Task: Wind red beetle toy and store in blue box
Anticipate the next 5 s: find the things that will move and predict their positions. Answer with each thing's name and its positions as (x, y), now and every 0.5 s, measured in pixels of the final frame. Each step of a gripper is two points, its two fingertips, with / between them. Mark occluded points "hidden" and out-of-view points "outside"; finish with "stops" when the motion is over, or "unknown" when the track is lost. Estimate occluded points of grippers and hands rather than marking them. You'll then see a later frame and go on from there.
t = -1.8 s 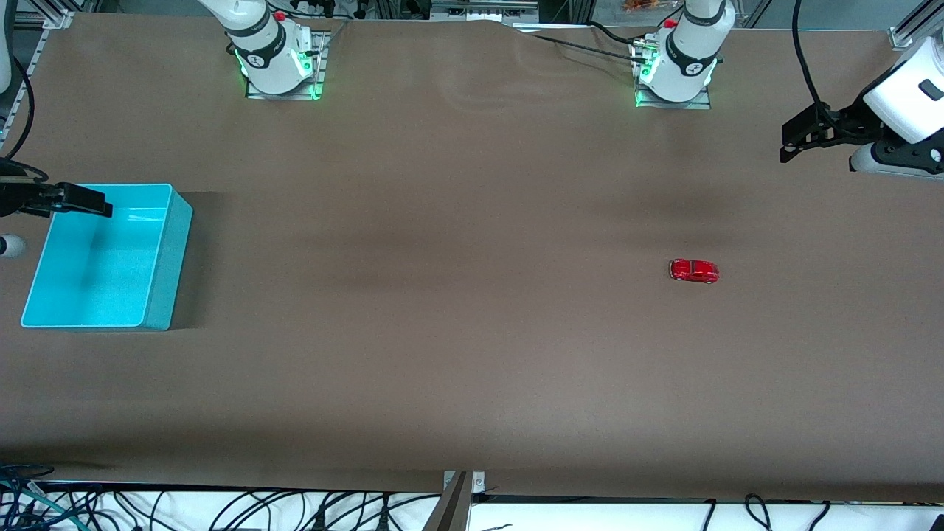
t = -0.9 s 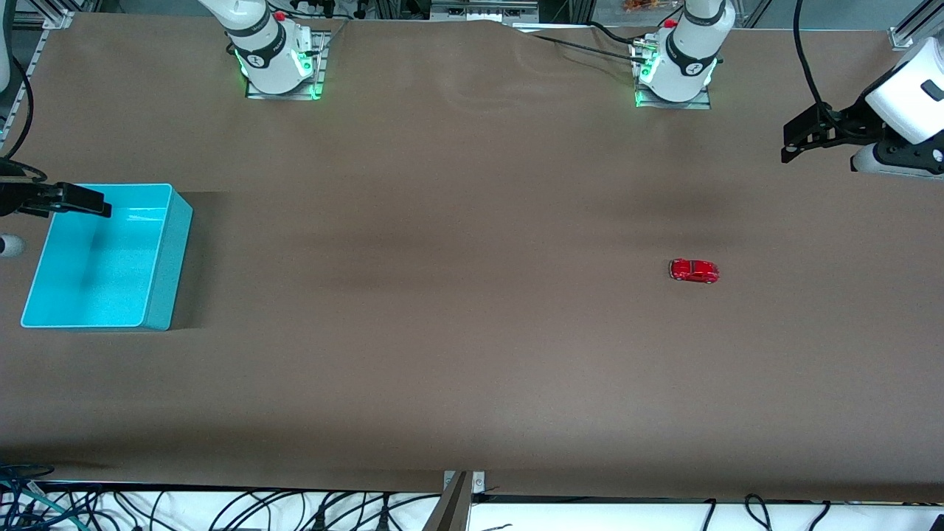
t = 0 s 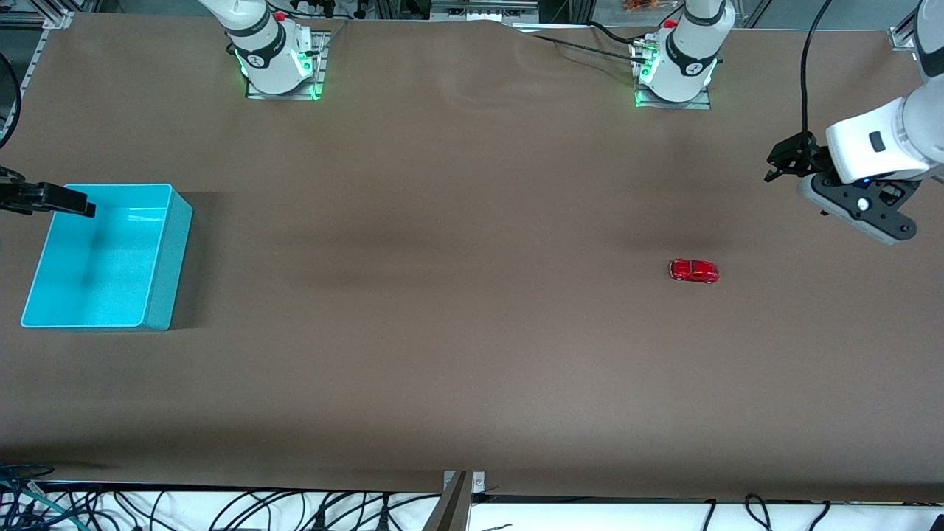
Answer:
red beetle toy car: (693, 271) (693, 271) (693, 271) (693, 271) (693, 271) (693, 271) (693, 271) (695, 271) (705, 271) (725, 272) (743, 273)
right gripper: (765, 180)/(823, 212) (752, 202)/(797, 248) (729, 224)/(758, 271) (712, 239)/(734, 275) (700, 250)/(718, 281) (693, 257)/(707, 290) (691, 260)/(702, 291) (695, 261)/(705, 286) (707, 261)/(716, 286) (729, 262)/(739, 287) (748, 263)/(758, 288)

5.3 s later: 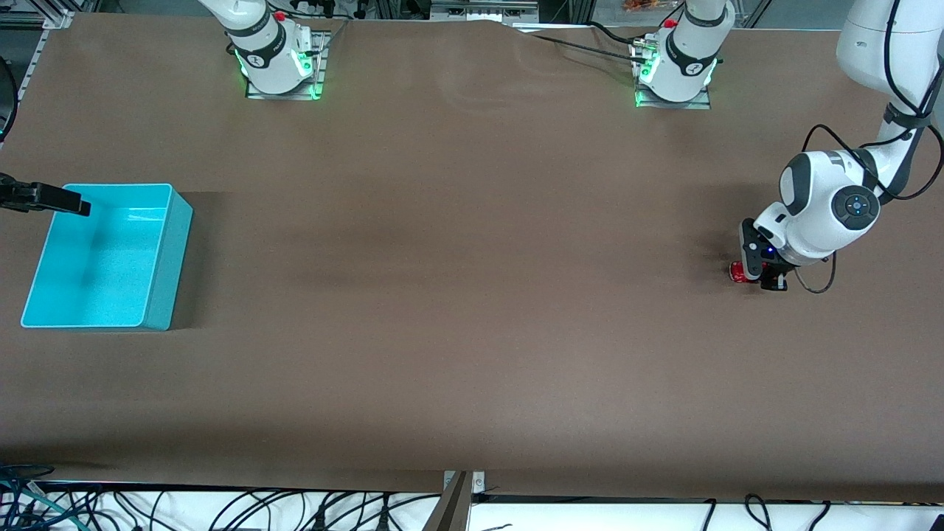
red beetle toy car: (752, 273) (751, 273) (693, 271) (528, 271) (350, 276) (237, 282) (207, 285) stops
left gripper: (90, 207)/(89, 215) (90, 207)/(89, 215) (90, 207)/(89, 215) (90, 207)/(89, 215) (89, 210)/(87, 219) (98, 222)/(96, 233) (132, 241)/(131, 253) (162, 256)/(163, 270) (181, 260)/(183, 275) (193, 263)/(191, 281) (199, 268)/(195, 291)
right gripper: (757, 263)/(767, 288) (754, 258)/(763, 295) (755, 258)/(763, 296) (755, 258)/(763, 296) (756, 258)/(763, 297) (758, 258)/(766, 299) (764, 258)/(779, 303) (770, 247)/(799, 294) (763, 228)/(806, 268) (767, 211)/(818, 240) (777, 193)/(835, 211)

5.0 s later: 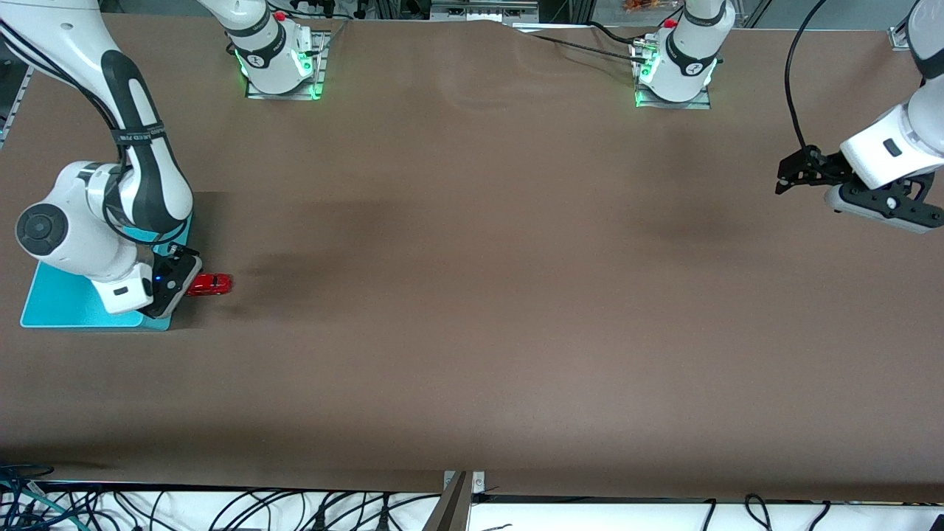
red beetle toy car: (207, 285) (207, 285) (207, 285) (209, 290) (208, 294) (193, 302) (161, 299) (122, 273) (98, 251) (98, 234) (107, 225)
left gripper: (199, 268)/(195, 291) (205, 271)/(196, 299) (208, 274)/(199, 298) (208, 281)/(202, 299) (207, 285)/(201, 304) (192, 292)/(187, 313) (159, 288)/(155, 310) (120, 261)/(115, 283) (97, 238)/(92, 261) (96, 222)/(91, 244) (105, 213)/(100, 235)
right gripper: (777, 193)/(835, 211) (779, 177)/(845, 195) (779, 178)/(845, 196) (787, 180)/(855, 196) (820, 185)/(890, 197) stops

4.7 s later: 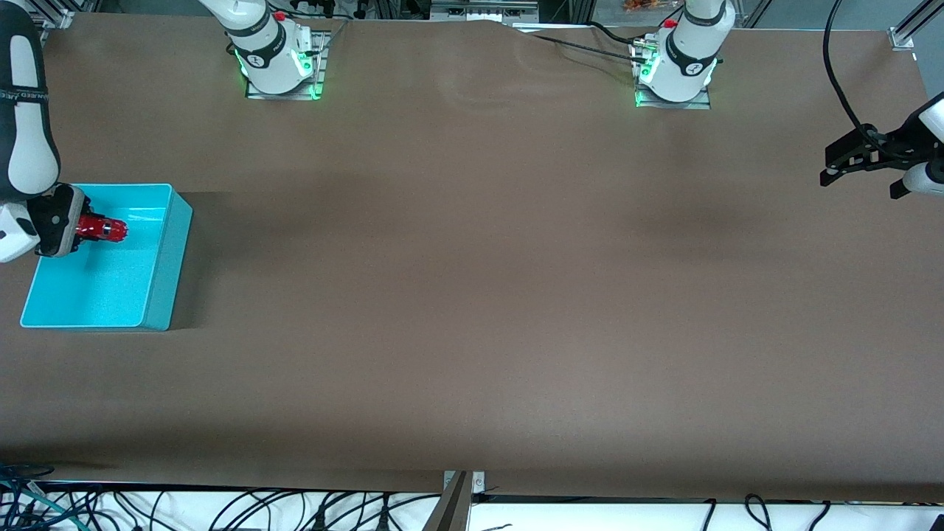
red beetle toy car: (102, 229) (111, 222) (120, 216) (129, 216) (138, 218) stops
left gripper: (99, 217)/(94, 239) (109, 211)/(104, 232) (118, 206)/(114, 227) (128, 206)/(124, 226) (136, 203)/(130, 232) (128, 207)/(119, 249) (105, 218)/(93, 265) (95, 218)/(72, 264) (107, 211)/(68, 247) (129, 207)/(76, 229) (148, 199)/(91, 208)

